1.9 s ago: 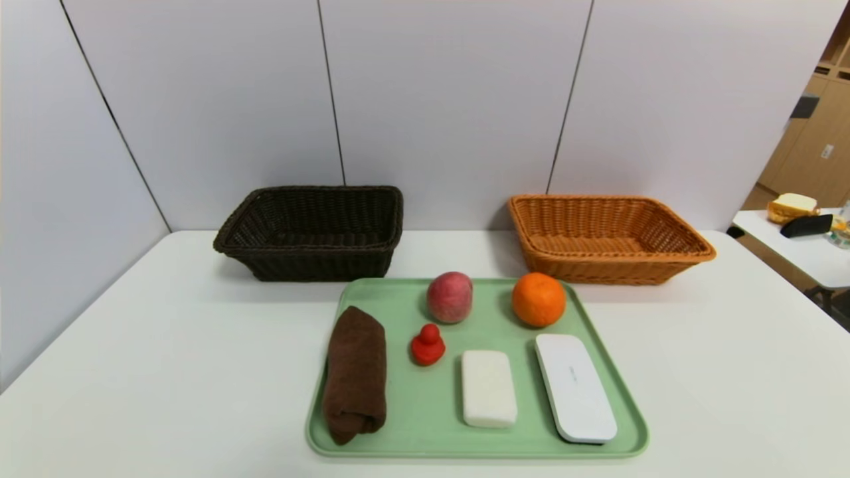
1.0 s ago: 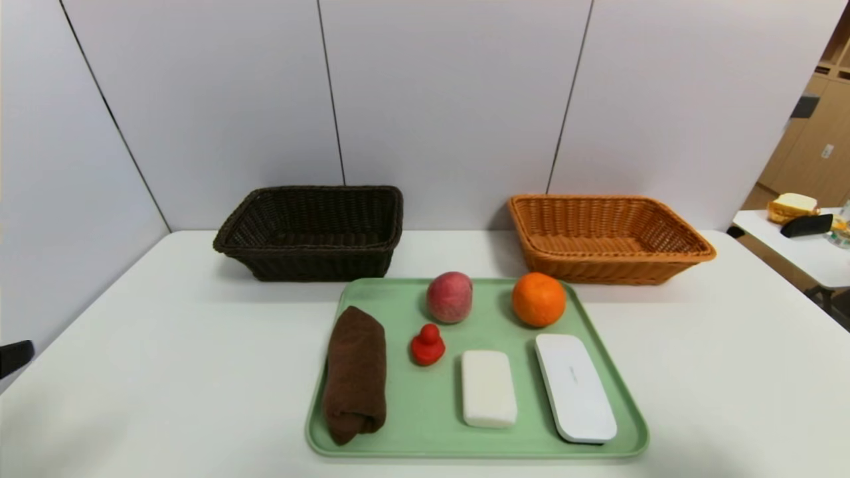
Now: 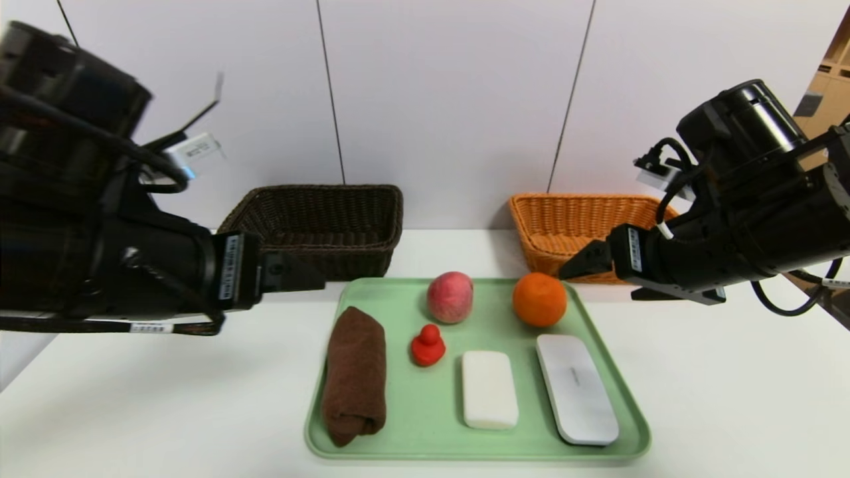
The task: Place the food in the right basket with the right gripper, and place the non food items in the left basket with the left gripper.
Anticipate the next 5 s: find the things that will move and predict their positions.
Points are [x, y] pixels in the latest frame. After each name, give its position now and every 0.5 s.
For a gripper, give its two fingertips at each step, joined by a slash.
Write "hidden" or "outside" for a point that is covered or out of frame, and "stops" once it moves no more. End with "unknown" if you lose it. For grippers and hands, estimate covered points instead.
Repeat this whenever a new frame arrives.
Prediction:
rolled brown towel: [356, 374] [356, 374] [356, 374] [356, 374] [356, 374] [367, 353] [313, 187] [269, 180] [266, 194] [273, 212] [278, 221]
robot's left gripper: [236, 295]/[315, 284] [309, 345]/[395, 333] [322, 371]/[402, 365] [323, 381]/[399, 376] [334, 379]/[382, 375] [373, 359]/[386, 357] [317, 191]/[328, 184] [261, 174]/[271, 168] [259, 195]/[267, 191] [261, 214]/[285, 203] [254, 215]/[295, 198]
robot's right gripper: [572, 276]/[641, 294] [572, 290]/[641, 307] [577, 298]/[648, 316] [584, 295]/[656, 314] [585, 301]/[657, 319] [595, 307]/[668, 326] [600, 313]/[671, 331] [591, 268]/[658, 292] [583, 250]/[647, 274] [581, 251]/[646, 275] [561, 241]/[625, 261]

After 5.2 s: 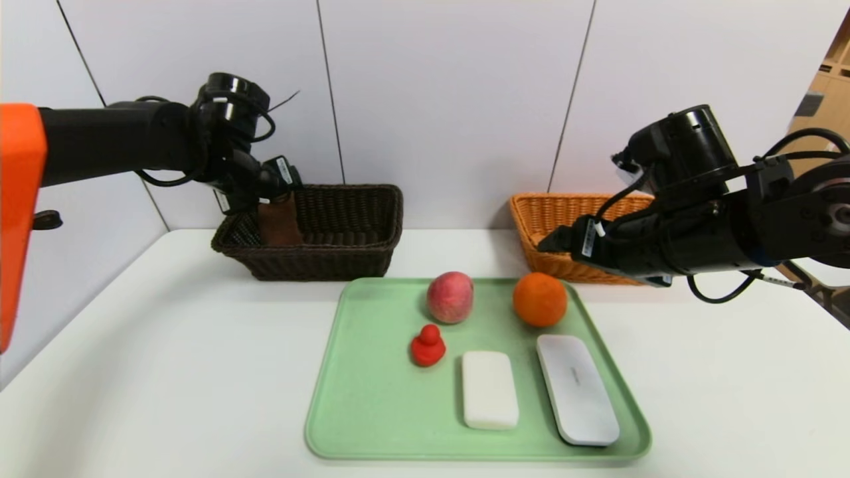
orange: [538, 300] [538, 300] [538, 300] [538, 300] [537, 296] [537, 252] [568, 180] [612, 189] [620, 215] [618, 227] [615, 231]
robot's left gripper: [252, 206]/[298, 187] [251, 195]/[312, 173] [232, 203]/[302, 179] [216, 216]/[292, 191] [208, 220]/[285, 193] [200, 223]/[278, 195] [184, 234]/[265, 206] [167, 246]/[252, 218] [170, 252]/[255, 226] [180, 256]/[264, 231] [176, 262]/[261, 236]
robot's right gripper: [548, 250]/[613, 269] [529, 264]/[591, 280] [517, 280]/[577, 293] [515, 291]/[569, 302] [522, 295]/[561, 303] [506, 261]/[541, 276] [561, 159]/[595, 172] [601, 181]/[636, 190] [614, 210]/[649, 219] [606, 217]/[648, 228] [605, 194]/[656, 207]

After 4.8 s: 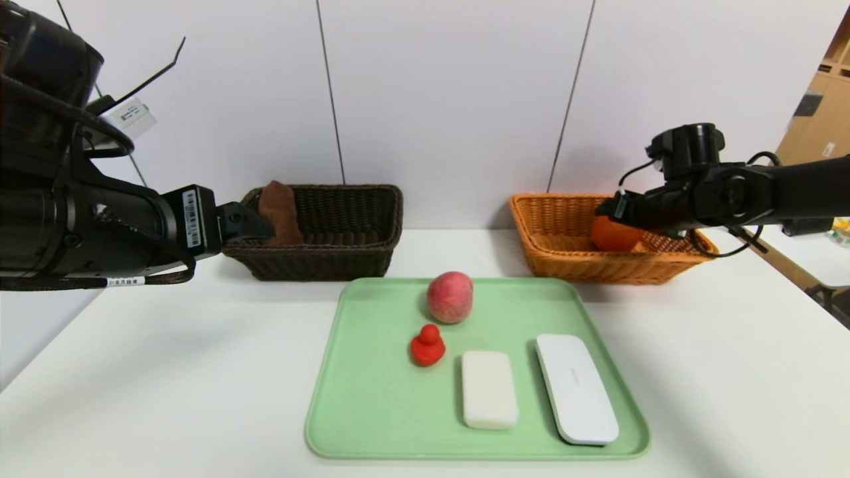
pink peach: [449, 297] [449, 297] [449, 297] [449, 297] [449, 297] [449, 297] [449, 297] [449, 297] [449, 292] [448, 283] [466, 242]
robot's left gripper: [179, 258]/[264, 233] [168, 272]/[254, 246] [156, 275]/[244, 248] [131, 288]/[222, 259] [125, 297]/[216, 269] [120, 301]/[210, 270] [119, 305]/[208, 274] [128, 314]/[215, 285] [137, 320]/[224, 292] [149, 322]/[234, 295] [147, 327]/[232, 300]
robot's right gripper: [606, 212]/[653, 225] [583, 168]/[640, 181] [508, 149]/[575, 169] [469, 216]/[547, 231] [444, 257]/[519, 264] [419, 270]/[490, 274] [420, 275]/[485, 276] [426, 280]/[486, 280] [425, 290]/[483, 290] [434, 292]/[471, 292] [431, 248]/[470, 251]

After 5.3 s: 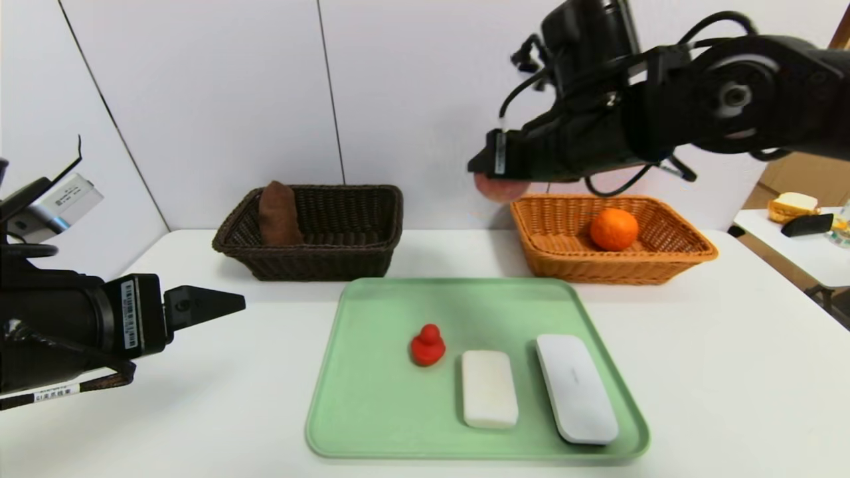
pink peach: [502, 175] [580, 164] [567, 215] [567, 221] [566, 228] [566, 234] hidden hidden hidden hidden [566, 234]
robot's left gripper: [147, 331]/[232, 305] [147, 333]/[232, 307] [144, 337]/[229, 310] [145, 339]/[230, 313] [145, 344]/[231, 319] [144, 347]/[230, 321] [140, 344]/[226, 318] [137, 345]/[223, 318] [141, 337]/[226, 308] [161, 328]/[245, 302] [176, 332]/[259, 310]
robot's right gripper: [476, 172]/[517, 173] [562, 155]/[601, 157] [553, 207]/[588, 210] [547, 227]/[583, 229] [546, 209]/[592, 213] [521, 167]/[582, 169] [451, 254]/[521, 264] [408, 316]/[478, 321] [412, 318]/[483, 318] [514, 309]/[596, 303] [564, 340]/[653, 345]

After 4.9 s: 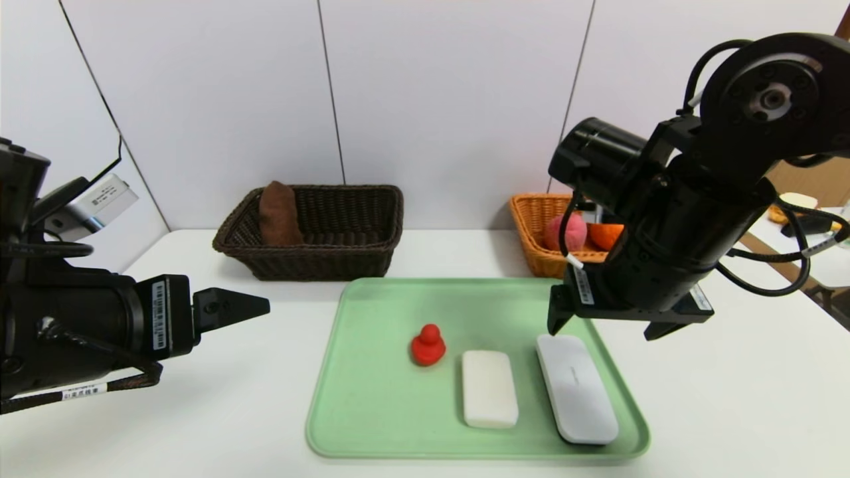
long white case: [575, 388] [575, 388] [575, 388] [573, 382] [568, 363] [537, 281] [458, 171] [397, 150] [371, 185] [372, 208] [360, 225]
robot's left gripper: [174, 331]/[257, 308] [177, 335]/[261, 313] [176, 338]/[260, 316] [175, 340]/[259, 318] [175, 342]/[259, 321] [174, 348]/[258, 326] [173, 355]/[257, 333] [167, 378]/[252, 358] [163, 387]/[250, 368] stops
robot's right gripper: [561, 328]/[650, 330] [557, 361]/[643, 365] [544, 365]/[625, 369] [535, 375]/[613, 379] [548, 378]/[592, 380] [524, 283]/[565, 290] [437, 147]/[472, 152] [370, 136]/[404, 134] [354, 179]/[385, 175] [354, 191]/[384, 187] [350, 190]/[391, 184]

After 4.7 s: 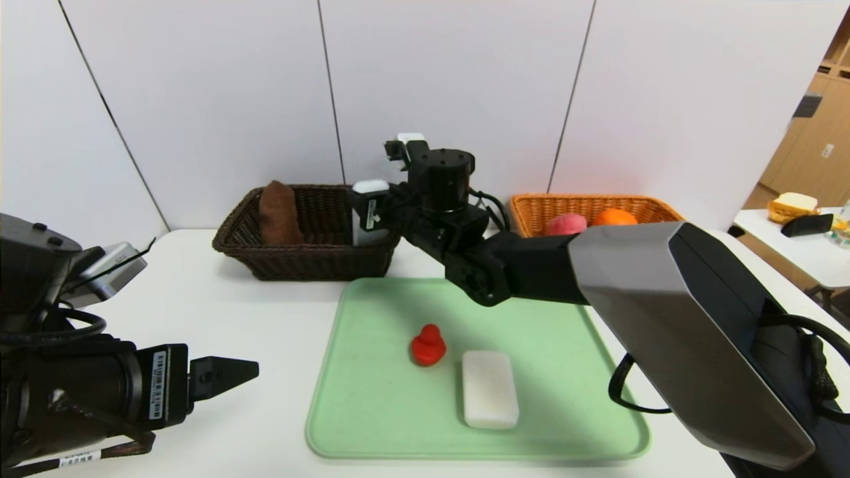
long white case: [372, 220] [349, 229] [329, 236] [329, 236] hidden hidden hidden hidden hidden hidden [329, 236]
robot's left gripper: [159, 391]/[246, 373] [161, 379]/[247, 361] [199, 266]/[280, 239] [275, 252]/[360, 226] [368, 344]/[453, 343] [421, 370]/[504, 370] [436, 370]/[515, 375] [442, 376]/[523, 381] [446, 378]/[525, 383] [450, 381]/[527, 387] [456, 380]/[528, 390]
robot's right gripper: [353, 192]/[387, 187] [348, 175]/[395, 170] [394, 86]/[456, 92] [517, 190]/[584, 199] [553, 243]/[626, 250] [566, 268]/[642, 274] [575, 270]/[652, 277] [589, 256]/[666, 267] [599, 257]/[677, 269] [599, 262]/[675, 273] [595, 262]/[670, 273]

